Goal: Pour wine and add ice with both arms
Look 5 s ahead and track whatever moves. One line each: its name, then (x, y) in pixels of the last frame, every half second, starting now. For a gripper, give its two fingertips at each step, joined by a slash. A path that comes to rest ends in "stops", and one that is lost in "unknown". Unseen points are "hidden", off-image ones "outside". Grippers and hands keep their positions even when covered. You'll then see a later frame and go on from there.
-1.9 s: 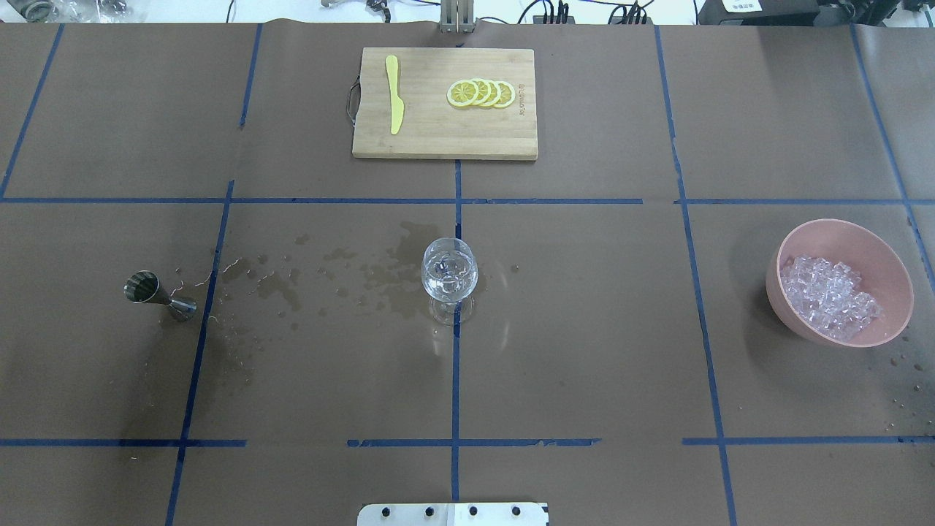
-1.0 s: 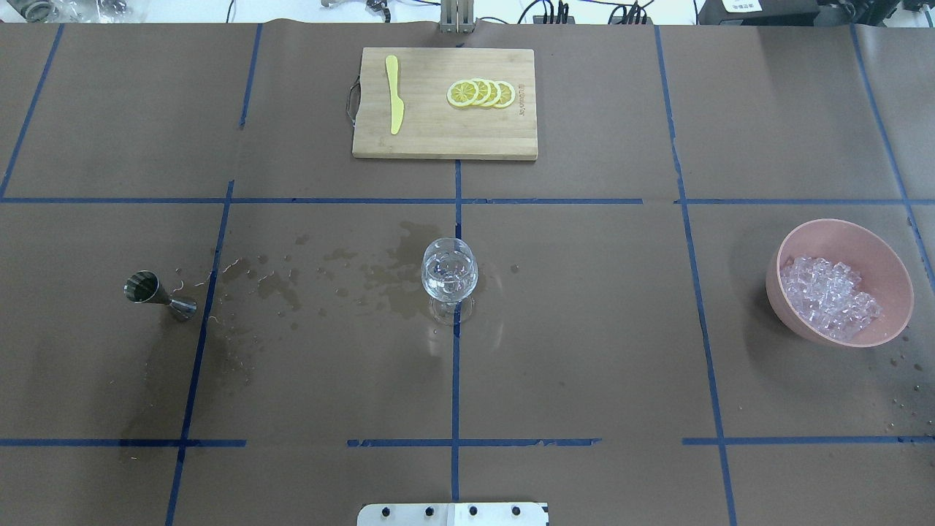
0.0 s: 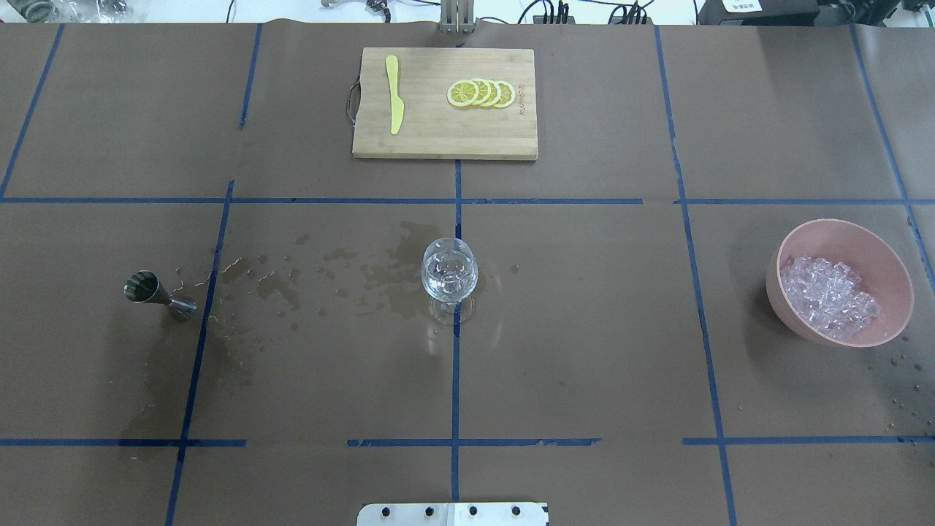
robot's left gripper: outside (31, 190)/(77, 211) (85, 236)/(137, 248) (91, 273)/(149, 286) (95, 293)/(153, 306) (111, 300)/(167, 312) (126, 305)/(181, 316) (147, 306)/(196, 317) (143, 301)/(191, 311) (143, 296)/(188, 305) (149, 288)/(193, 296)

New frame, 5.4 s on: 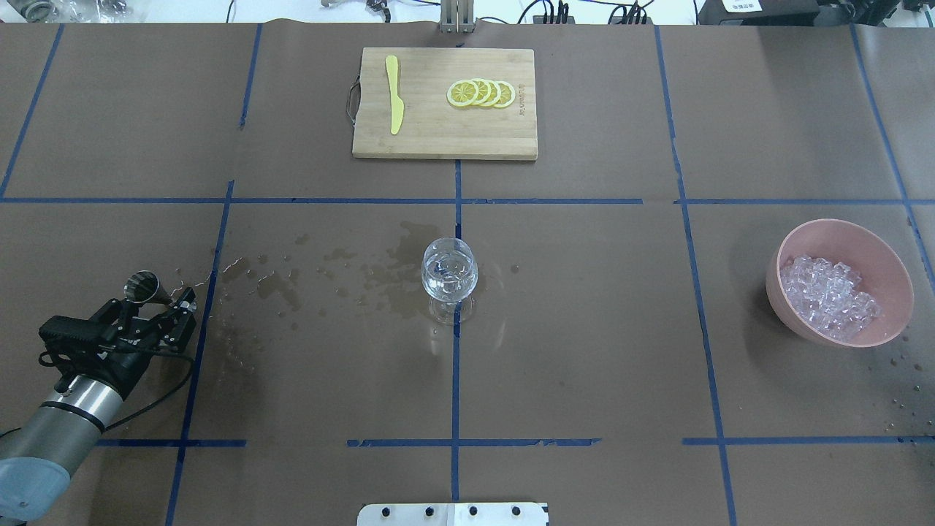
steel jigger: (159, 295) (159, 295) (158, 293) (160, 285) (162, 276) (166, 265) (179, 255) (207, 244) (279, 243) (335, 243) (365, 243)
robot's left gripper: (153, 285)/(192, 291) (157, 283)/(189, 288) (167, 282)/(182, 284) (166, 278)/(180, 280) (170, 265)/(182, 267) (179, 253)/(192, 256) (200, 239)/(212, 243) (229, 229)/(243, 234) (287, 226)/(300, 234) (347, 220)/(360, 228) (374, 212)/(387, 222)

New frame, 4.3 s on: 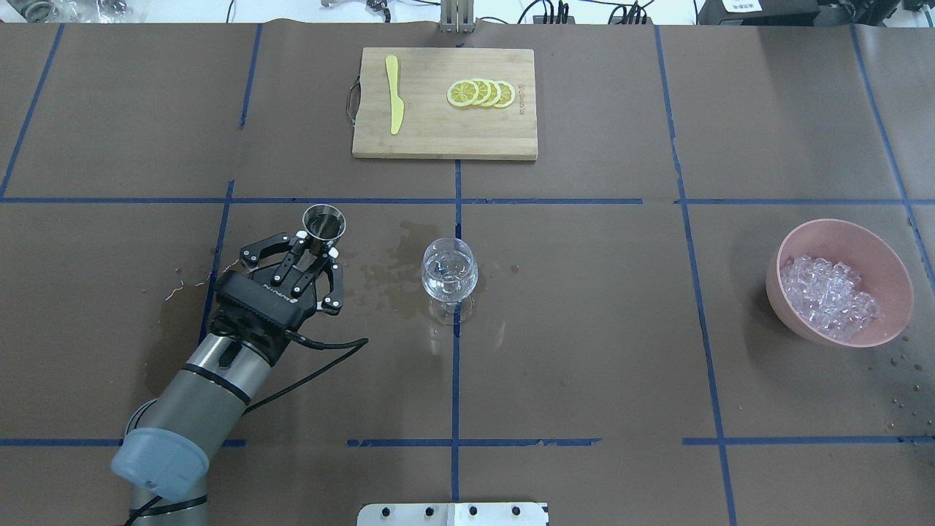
steel jigger: (324, 243) (354, 243) (384, 243) (409, 245) (413, 251) (412, 247) (408, 240) (408, 240) (404, 234) stops
robot's left gripper: (326, 222)/(339, 230) (370, 216)/(383, 224) (379, 210)/(391, 221) (403, 224)/(412, 236) (414, 234)/(421, 247) (410, 228)/(417, 241) (404, 223)/(409, 236) (405, 224)/(410, 238) (402, 220)/(406, 234) stops

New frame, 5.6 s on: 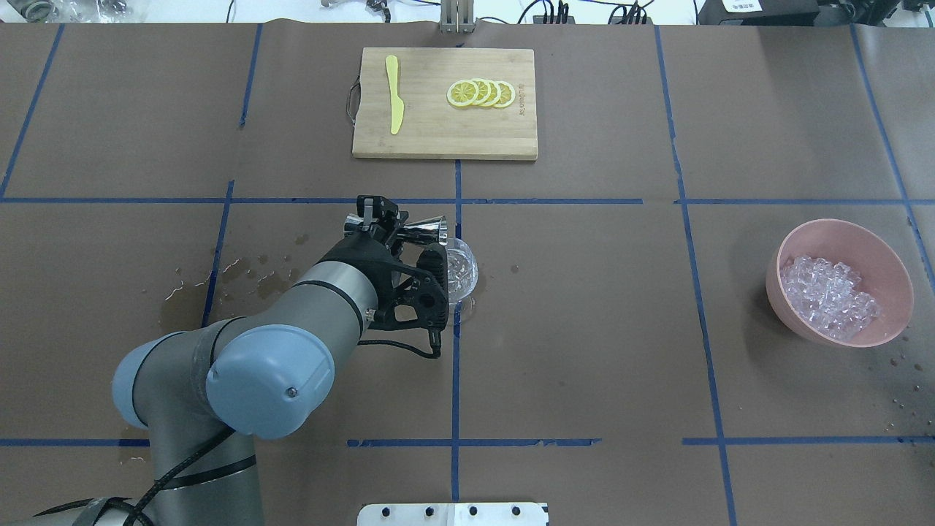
steel jigger: (400, 229) (400, 221) (395, 214) (286, 230) (178, 247) (103, 263) (123, 279) (143, 294) stops
robot's left gripper: (403, 214)/(404, 228) (402, 209)/(404, 223) (377, 203)/(384, 217) (277, 212)/(288, 223) (147, 227)/(160, 236) (113, 253)/(126, 260) (130, 279)/(142, 284) (160, 292)/(172, 297) stops

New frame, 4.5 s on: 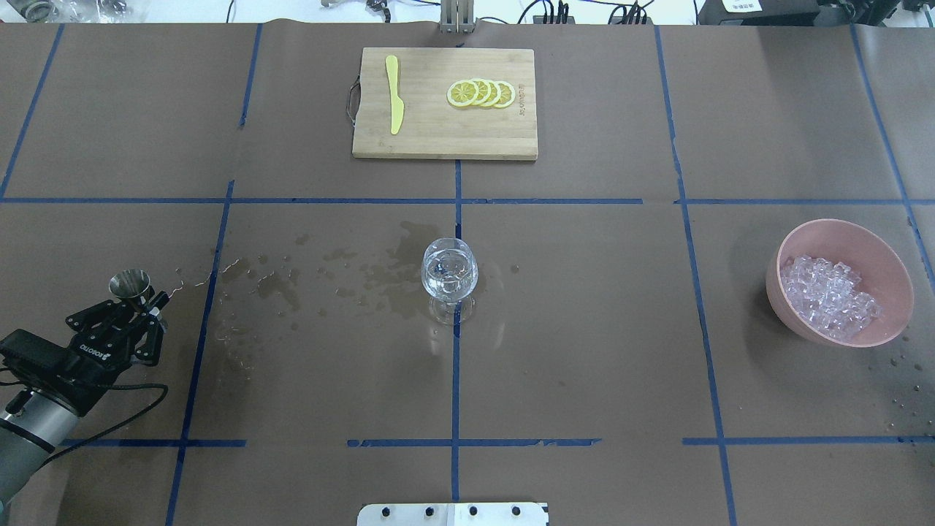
steel jigger: (140, 295) (143, 296) (144, 299) (146, 303) (148, 308) (150, 312) (152, 317) stops
robot's left gripper: (154, 289)/(166, 294) (156, 291)/(168, 296) (158, 293)/(170, 299) (157, 293)/(170, 299) (154, 293)/(173, 301) (154, 294)/(173, 302) (159, 298)/(177, 306) (163, 303)/(180, 311) (152, 302)/(184, 316) (134, 311)/(180, 335) (123, 340)/(166, 372)

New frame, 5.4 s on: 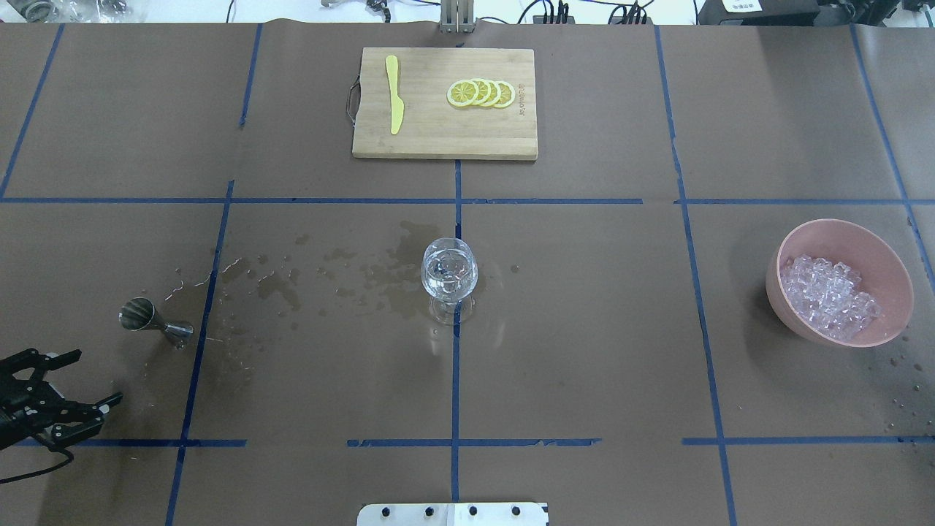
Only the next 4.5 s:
clear ice cube: (823, 292) (823, 292) (823, 292) (823, 292) (823, 292) (823, 292) (808, 272) (788, 244) (745, 216) (599, 226)
robot's left gripper: (79, 355)/(118, 394) (12, 319)/(51, 363) outside/(13, 331) outside outside outside outside outside outside outside/(38, 247)
robot's right gripper: outside outside (880, 251)/(926, 251) (830, 273)/(879, 280) (827, 287)/(870, 296) (821, 292)/(861, 301) (829, 295)/(844, 298) (821, 271)/(836, 275) (746, 210)/(762, 215) (589, 220)/(606, 228)

